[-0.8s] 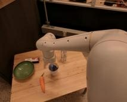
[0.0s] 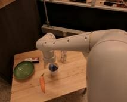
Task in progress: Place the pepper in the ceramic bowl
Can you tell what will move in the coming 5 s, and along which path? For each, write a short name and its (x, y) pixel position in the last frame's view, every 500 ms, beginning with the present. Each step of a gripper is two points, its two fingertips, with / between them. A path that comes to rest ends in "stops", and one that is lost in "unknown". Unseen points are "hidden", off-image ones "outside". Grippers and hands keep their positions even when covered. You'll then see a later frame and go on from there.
robot's right gripper: (45, 67)/(57, 66) (45, 67)/(57, 66) (44, 67)/(56, 65) (36, 66)/(50, 63) (34, 71)/(47, 67) (33, 79)/(44, 73) (31, 82)/(43, 76) (35, 79)/(46, 74) (36, 80)/(47, 75) (36, 80)/(47, 76) (35, 81)/(46, 76)

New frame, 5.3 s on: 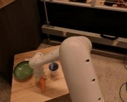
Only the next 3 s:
orange pepper: (42, 83) (42, 84) (42, 84) (37, 76) (32, 73) (27, 72) (24, 71)
robot's right gripper: (34, 82)/(45, 77) (36, 81)/(44, 78) (37, 80)/(44, 77) (32, 74)/(40, 70) (19, 65)/(28, 60) (13, 61)/(27, 54) (12, 62)/(27, 55)

